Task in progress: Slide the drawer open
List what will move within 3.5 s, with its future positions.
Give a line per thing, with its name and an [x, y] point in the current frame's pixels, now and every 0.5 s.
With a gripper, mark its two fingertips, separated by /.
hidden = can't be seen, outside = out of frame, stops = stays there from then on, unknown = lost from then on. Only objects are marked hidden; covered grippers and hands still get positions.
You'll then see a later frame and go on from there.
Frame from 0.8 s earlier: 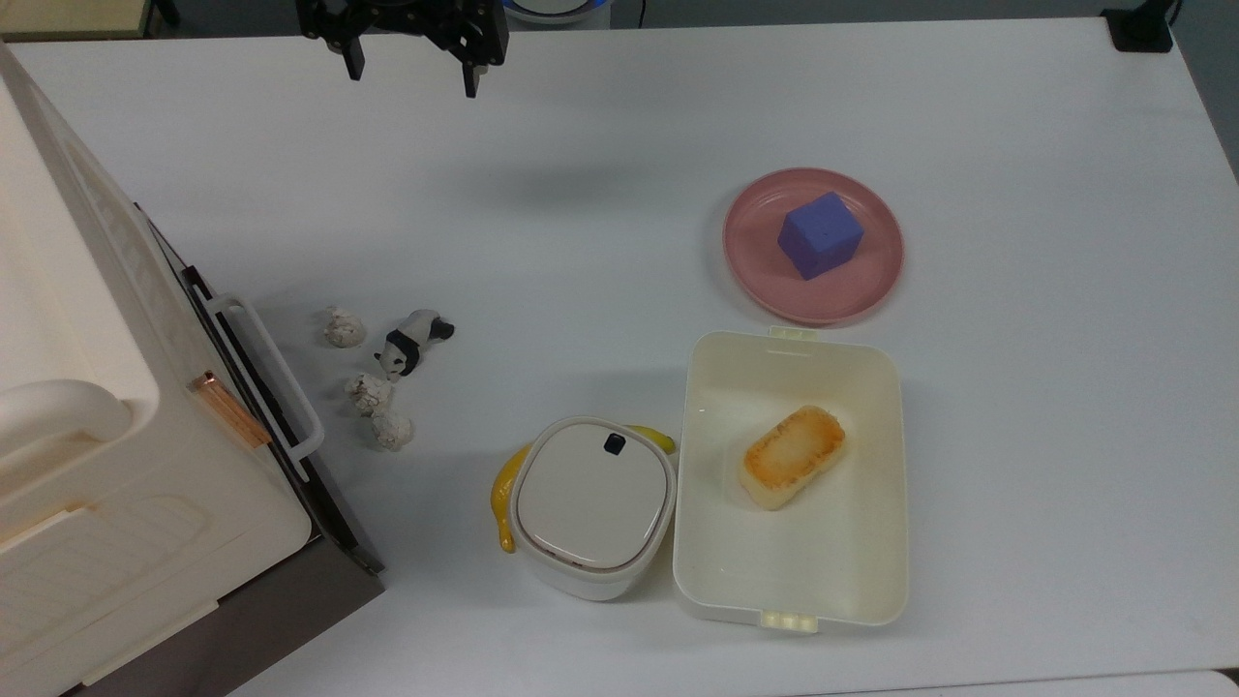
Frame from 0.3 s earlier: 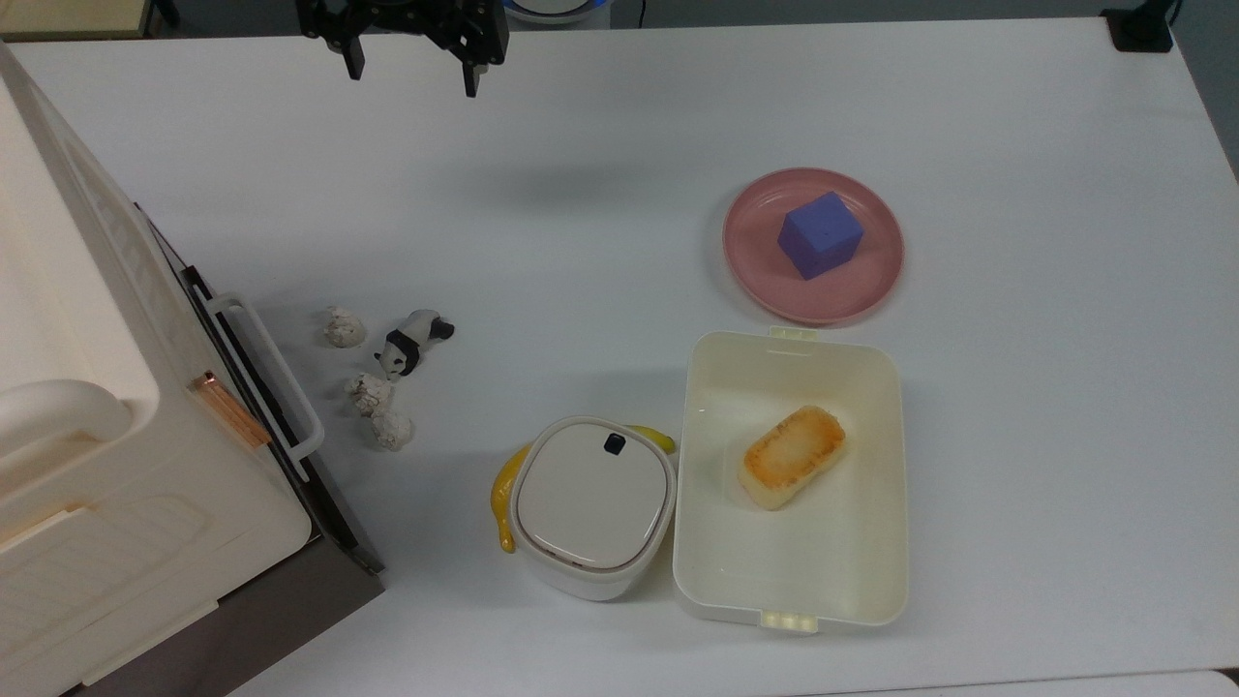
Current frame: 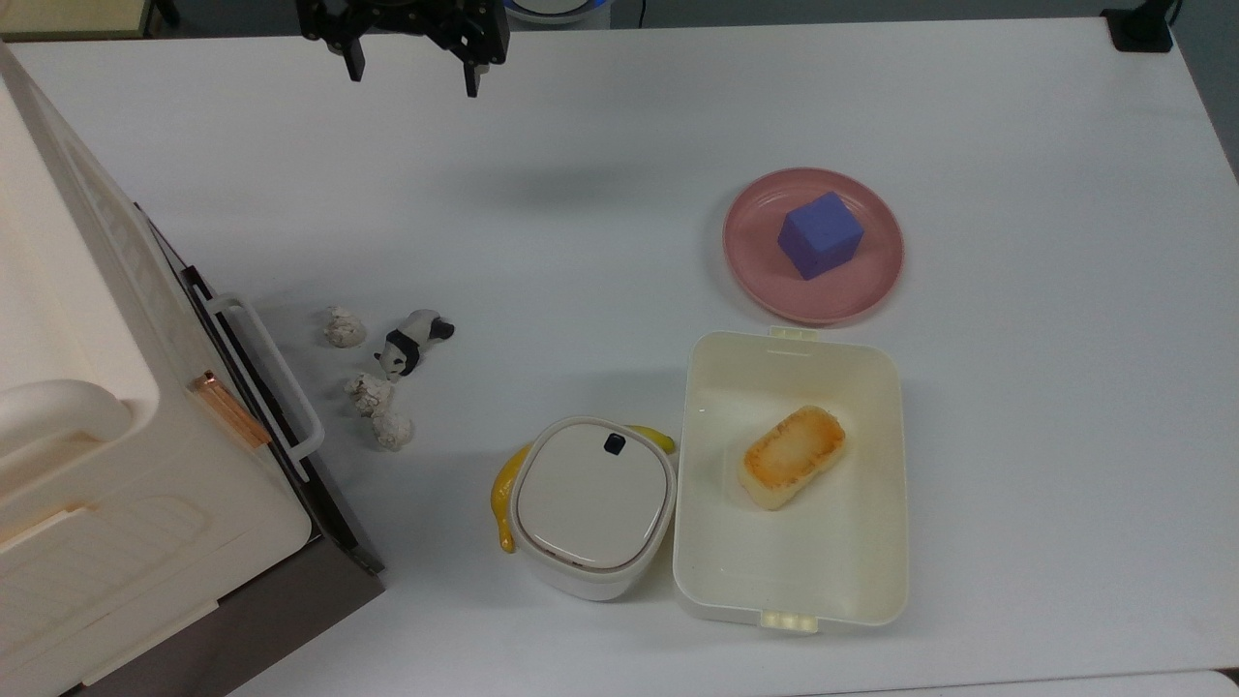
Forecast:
wooden drawer with white handle: [143, 447] [143, 447] [143, 447] [143, 447] [160, 437] [256, 384] [313, 356] [321, 352]
gripper: [365, 77]/[469, 91] [358, 194]/[464, 177] [315, 311]/[417, 296] [258, 358]/[357, 353] [261, 365]/[332, 361] [383, 316]/[400, 313] [450, 272]/[496, 265] [444, 199]/[546, 199]

